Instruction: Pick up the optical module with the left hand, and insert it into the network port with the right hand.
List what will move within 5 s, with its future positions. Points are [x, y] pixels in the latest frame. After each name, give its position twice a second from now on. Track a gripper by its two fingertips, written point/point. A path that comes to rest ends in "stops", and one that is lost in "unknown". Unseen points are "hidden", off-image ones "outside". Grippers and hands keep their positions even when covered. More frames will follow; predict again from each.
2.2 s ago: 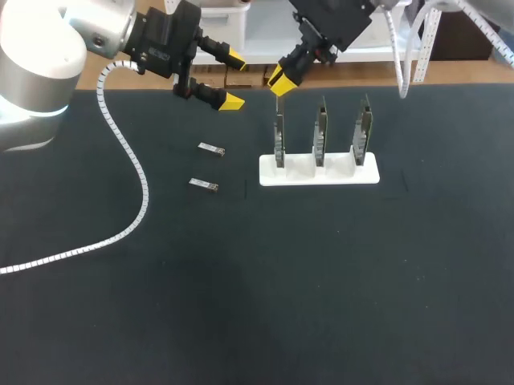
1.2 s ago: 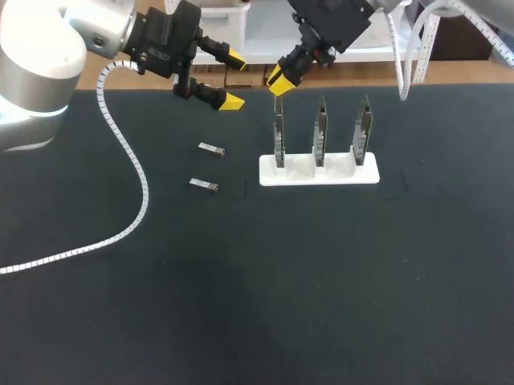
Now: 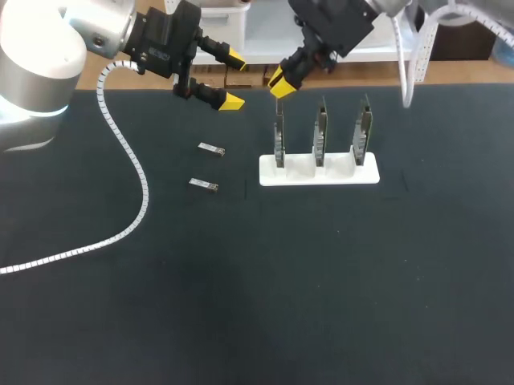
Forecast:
silver optical module: [279, 103] [279, 102] [279, 101] [279, 103] [279, 105] [279, 107] [279, 109] [279, 110] [279, 110] [279, 112] [279, 115]
robot's right gripper: [274, 92]/[273, 88] [276, 91]/[275, 86] [275, 92]/[274, 87] [274, 90]/[273, 86] [274, 93]/[273, 89] [274, 98]/[273, 93] [275, 100]/[271, 83] [277, 98]/[272, 79] [274, 91]/[274, 91] [276, 98]/[276, 98] [277, 103]/[277, 102]

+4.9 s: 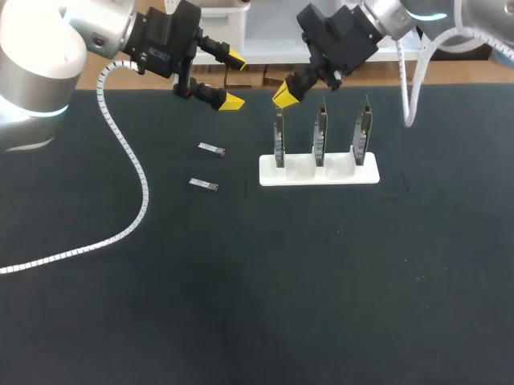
robot's right gripper: [277, 102]/[277, 102] [275, 104]/[275, 103] [275, 105]/[275, 105] [278, 95]/[278, 95] [291, 97]/[289, 89] [315, 107]/[307, 78] [339, 112]/[330, 81] [358, 120]/[347, 87] [369, 124]/[354, 91] [368, 123]/[354, 90] [367, 121]/[353, 89]

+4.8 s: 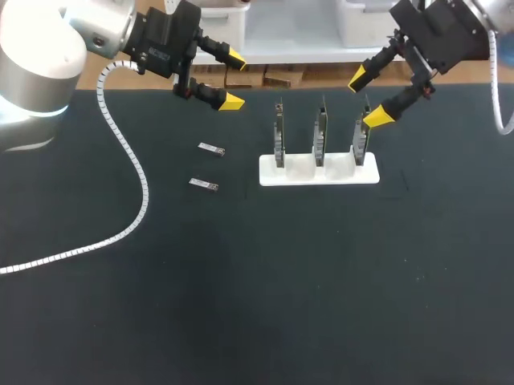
robot's left gripper: [243, 66]/[241, 102] [240, 67]/[235, 105] [211, 102]/[197, 135] [204, 141]/[188, 173] [205, 141]/[189, 175] [202, 149]/[186, 181] [204, 164]/[187, 196] [207, 164]/[189, 195] [208, 168]/[191, 198] stops

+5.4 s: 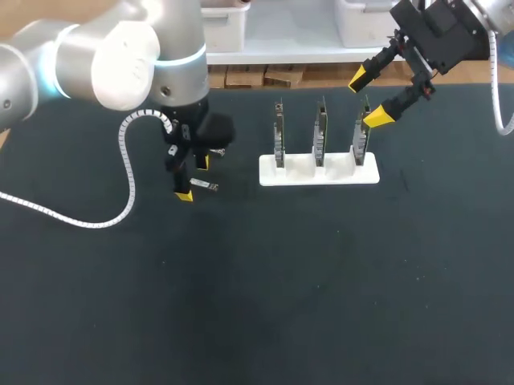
silver optical module: [204, 184] [204, 184] [204, 184] [205, 183] [212, 165] [217, 136] [212, 116] [204, 115] [204, 115] [218, 87] [231, 59]
robot's left gripper: [203, 169]/[188, 198] [202, 168]/[188, 196] [201, 172]/[189, 195] [197, 183]/[195, 187] [205, 168]/[203, 172] [215, 141]/[213, 145] [204, 121]/[203, 126] [201, 124]/[201, 129] [201, 125]/[201, 130] [202, 114]/[202, 119] [230, 72]/[230, 77]

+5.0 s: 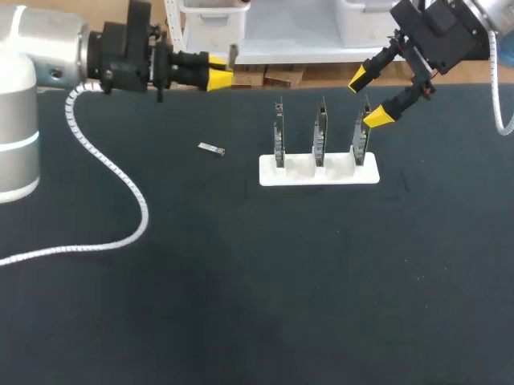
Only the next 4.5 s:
silver optical module: [231, 59] [273, 66] [309, 77] [319, 80] [329, 81] [340, 82] stops
robot's left gripper: [230, 72]/[230, 77] [273, 80]/[273, 86] [308, 89]/[308, 94] [320, 93]/[320, 98] [333, 93]/[333, 99] [340, 93]/[341, 98] stops

